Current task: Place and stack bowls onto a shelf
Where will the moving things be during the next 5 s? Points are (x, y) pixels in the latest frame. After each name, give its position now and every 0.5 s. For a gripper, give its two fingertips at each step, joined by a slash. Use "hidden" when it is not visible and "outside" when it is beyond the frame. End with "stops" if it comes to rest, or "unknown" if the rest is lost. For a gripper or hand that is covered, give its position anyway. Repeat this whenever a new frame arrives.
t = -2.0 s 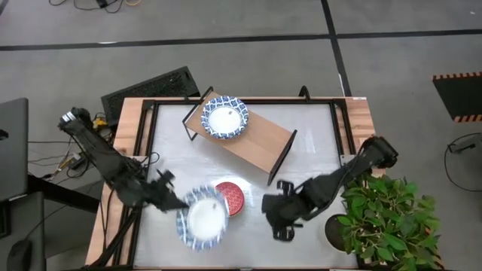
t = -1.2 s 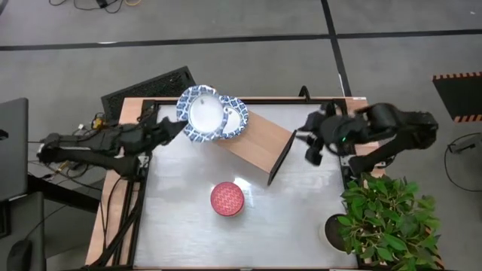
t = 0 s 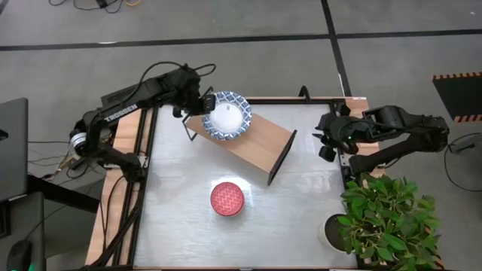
robot's left gripper: (210, 113)/(210, 113) (208, 113)/(208, 113) (201, 112)/(208, 112) (208, 116)/(211, 116) (214, 126)/(214, 126) (212, 125)/(212, 125) (212, 149)/(213, 154) (219, 168)/(222, 180) (224, 179)/(226, 191) (222, 187)/(222, 189) (221, 184)/(221, 184)

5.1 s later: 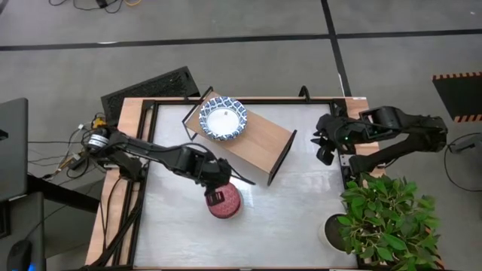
red patterned bowl: (224, 200) (235, 158) (243, 132) (257, 134) (260, 136) (259, 135) (260, 136) (261, 137) stops
robot's left gripper: (221, 183)/(221, 183) (230, 152)/(230, 152) (237, 127)/(237, 127) (250, 124)/(250, 124) (252, 128)/(252, 128) (252, 125)/(252, 125) (253, 125)/(253, 125) (255, 133)/(255, 133) (255, 125)/(258, 129) (225, 148)/(228, 155) (210, 186)/(213, 193)

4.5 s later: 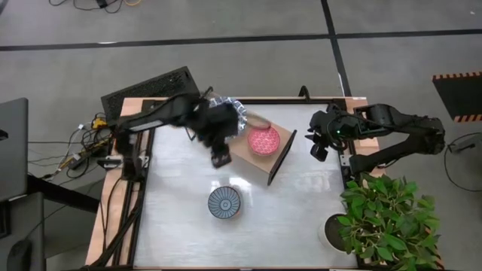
blue striped bowl: (224, 202) (224, 202) (224, 202) (224, 202) (222, 207) (225, 198) (233, 181) (244, 157) (255, 134) (260, 131) (261, 132)
robot's left gripper: (225, 148)/(228, 155) (210, 186)/(213, 193) (211, 189)/(215, 195) (213, 192)/(214, 195) (215, 196)/(215, 196) (218, 188)/(218, 188) (226, 160)/(226, 160) (228, 127)/(228, 127) (245, 114)/(245, 114) (249, 124)/(249, 124) (251, 123)/(251, 123)

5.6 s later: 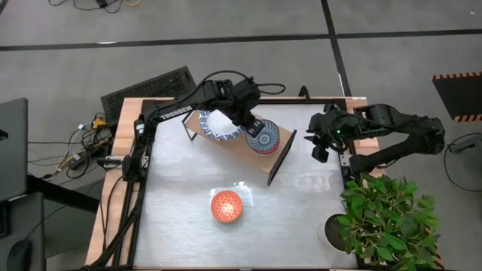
robot's left gripper: (253, 125)/(253, 125) (254, 132)/(254, 132) (254, 126)/(256, 128) (248, 126)/(252, 130) (242, 118)/(246, 123) (241, 113)/(246, 117) (241, 113)/(245, 118) (242, 127)/(246, 134) (242, 133)/(246, 139) stops
robot's right gripper: (305, 138)/(306, 132) (305, 138)/(306, 132) (304, 138)/(306, 132) (290, 135)/(291, 129) (274, 136)/(276, 130) (276, 133)/(277, 127) (276, 131)/(277, 125) (273, 152)/(272, 146) (270, 156)/(269, 150) stops

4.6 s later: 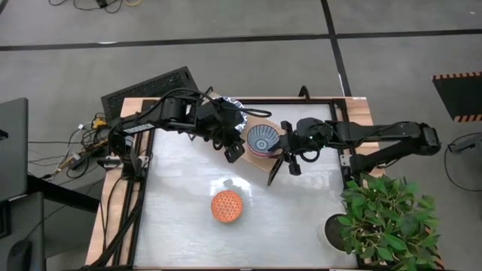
orange patterned bowl: (226, 206) (226, 206) (226, 206) (226, 206) (226, 206) (226, 206) (224, 206) (222, 204) (226, 198) (234, 137) (246, 121)
robot's left gripper: (241, 135)/(244, 141) (240, 135)/(244, 142) (232, 164)/(235, 170) (219, 183)/(221, 188) (211, 181)/(219, 189) (211, 189)/(218, 196) (210, 193)/(216, 200) (212, 197)/(212, 197) (219, 186)/(219, 186) (224, 131)/(224, 131) (235, 116)/(235, 116)
robot's right gripper: (269, 157)/(268, 151) (267, 151)/(267, 145) (272, 130)/(273, 127) (278, 124)/(278, 124) (280, 127)/(280, 126) (280, 126)/(280, 125) (280, 126)/(280, 126) (281, 123)/(281, 122) (281, 123)/(281, 122) (281, 122)/(282, 122) (290, 114)/(290, 113)

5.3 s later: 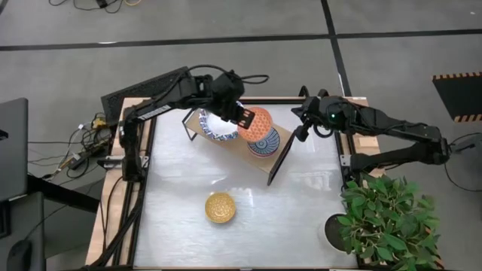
orange patterned bowl: (255, 124) (258, 129) (264, 138) stops
robot's left gripper: (244, 117)/(244, 117) (247, 121)/(247, 121) (255, 128)/(255, 128) (251, 125)/(251, 125) (253, 124)/(255, 126) (252, 124)/(256, 127) (245, 112)/(249, 115) (239, 121)/(242, 124) (225, 146)/(227, 151) (213, 174)/(218, 185) (210, 192)/(216, 203)
robot's right gripper: (292, 110)/(292, 110) (292, 110)/(292, 110) (292, 110)/(293, 110) (293, 109)/(293, 108) (293, 109)/(293, 109) (278, 107)/(278, 107) (268, 124)/(268, 124) (270, 123)/(271, 123) (275, 128)/(275, 127) (282, 128)/(282, 127) (286, 128)/(286, 128)

